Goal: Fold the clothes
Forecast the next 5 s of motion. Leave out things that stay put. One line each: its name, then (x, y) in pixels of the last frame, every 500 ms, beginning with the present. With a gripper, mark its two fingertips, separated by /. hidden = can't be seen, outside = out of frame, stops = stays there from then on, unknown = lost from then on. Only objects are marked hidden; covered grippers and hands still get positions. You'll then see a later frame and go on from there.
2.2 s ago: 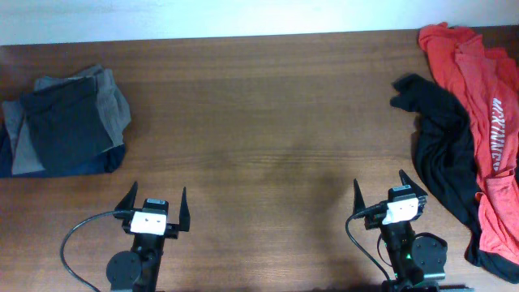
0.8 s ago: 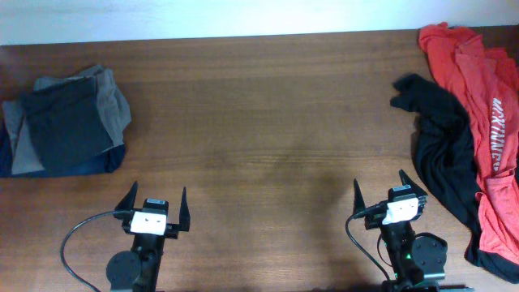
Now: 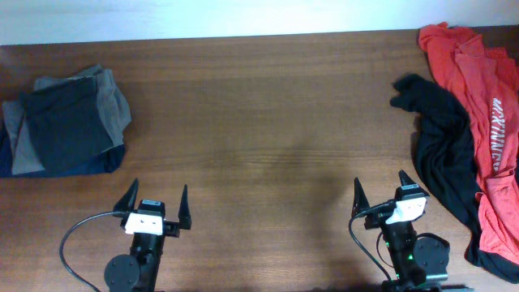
red T-shirt with white print: (485, 120) (485, 120) (485, 120) (485, 120) (462, 119) (424, 116) (386, 114) (371, 115) (356, 116) (329, 120) (295, 127)
robot's left gripper: (137, 182)/(183, 187) (136, 175)/(182, 182) (148, 169)/(189, 173) (150, 167)/(191, 171) (150, 166)/(191, 170) (150, 166)/(191, 170) (150, 166)/(191, 170) (151, 166)/(192, 171) (217, 149)/(249, 158) (263, 180)/(278, 182) (250, 174)/(250, 174)
robot's right gripper: (358, 179)/(400, 172) (367, 170)/(412, 164) (392, 128)/(437, 137) (491, 173)/outside (510, 194)/(510, 194) (502, 147)/(502, 147) (326, 123)/(326, 123) (306, 137)/(321, 134) (408, 138)/(440, 147) (417, 141)/(449, 151) (417, 141)/(448, 151)

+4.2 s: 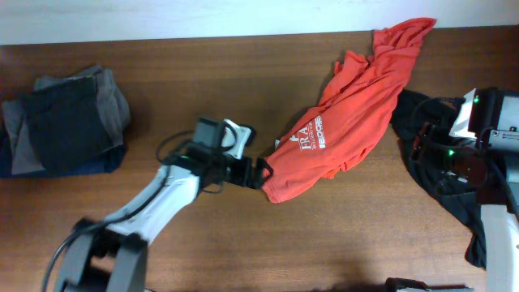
red T-shirt with white print: (350, 116) (316, 123) (281, 130) (255, 135) (256, 135) (253, 135) (238, 129) (212, 120) (151, 140) (139, 117) (142, 100)
robot's left gripper: (243, 164)/(272, 172) (273, 181)/(273, 181) (211, 148)/(211, 148) (153, 115)/(153, 114) (132, 141)/(169, 131) (129, 157)/(161, 147) (158, 158)/(158, 158) (158, 142)/(158, 142) (93, 60)/(93, 60) (95, 30)/(95, 30) (75, 15)/(75, 15)
robot's right gripper: (417, 140)/(449, 151) (417, 141)/(449, 151) (415, 140)/(447, 151) (415, 141)/(446, 152) (415, 142)/(446, 152) (415, 142)/(446, 152) (415, 142)/(446, 152) (411, 141)/(445, 152) (340, 153)/(373, 149) (250, 186)/(275, 161) (223, 192)/(243, 168)

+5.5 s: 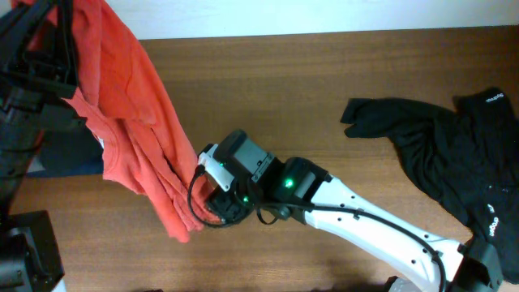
red T-shirt with white print: (130, 115) (124, 105) (118, 95) (117, 92) (123, 97) (172, 120) (251, 124) (259, 164) (263, 165) stops
robot's left gripper: (52, 6)/(52, 6) (39, 1)/(39, 1) (41, 1)/(42, 2) (42, 3)/(43, 3) (53, 9)/(54, 9) (76, 21)/(76, 21) (130, 74)/(130, 74) (163, 159)/(163, 159) (142, 137)/(142, 137) stops
robot's right gripper: (207, 208)/(224, 187) (197, 224)/(214, 203) (174, 209)/(192, 187) (175, 173)/(196, 154) (184, 154)/(184, 154) (284, 129)/(284, 129) (385, 119)/(385, 119) (347, 186)/(347, 186) (352, 172)/(365, 168) (315, 214)/(327, 209) (316, 220)/(328, 216)

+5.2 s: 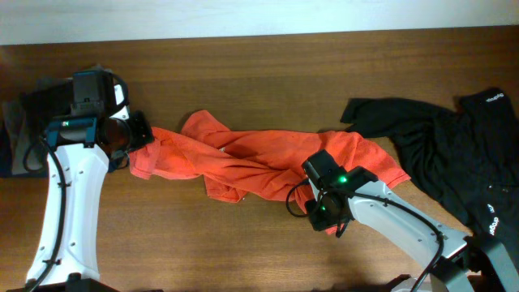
red T-shirt with white print: (264, 165) (264, 165) (261, 161) (255, 154) (254, 157) (257, 163) (259, 169) (260, 174) stops
robot's left gripper: (139, 138)/(139, 138) (139, 138)/(139, 138) (139, 136)/(139, 136) (116, 130)/(116, 130) (124, 147)/(124, 147) (155, 178)/(156, 178) (167, 224)/(189, 213) (173, 239)/(190, 231) (179, 241)/(195, 234) (197, 231)/(212, 229) (196, 228)/(207, 226)
robot's right gripper: (316, 221)/(328, 217) (320, 223)/(328, 221) (329, 180)/(329, 180) (389, 139)/(389, 139) (405, 139)/(405, 139) (424, 148)/(424, 148) stops

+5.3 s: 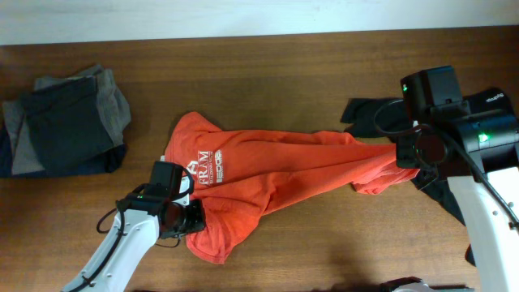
red T-shirt with white print: (261, 177) (261, 177) (261, 177) (261, 177) (261, 177) (261, 177) (261, 177) (261, 177) (259, 178) (259, 178) (259, 187)
robot's left gripper: (194, 224)/(204, 221) (196, 232)/(199, 230) (196, 238)/(201, 237) (189, 223)/(192, 222) (190, 212)/(190, 212) (179, 233)/(188, 229) (187, 240)/(200, 234) (196, 236)/(198, 235) (191, 233)/(191, 233) (171, 224)/(171, 224) (170, 241)/(176, 239)

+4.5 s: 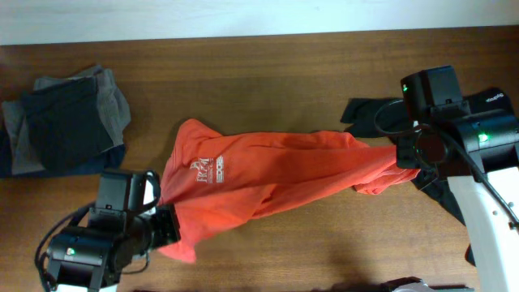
red T-shirt with white print: (259, 178) (259, 187) (259, 193) (261, 190) (267, 177) (273, 164) (276, 158) stops
robot's left gripper: (171, 224)/(171, 224) (170, 241)/(176, 239) (168, 236)/(178, 233) (199, 228)/(199, 228) (220, 197)/(222, 196) (192, 153)/(197, 152) (180, 180)/(186, 179) (197, 200)/(203, 198) (202, 198)/(208, 197) (201, 199)/(209, 197) (206, 202)/(206, 202)

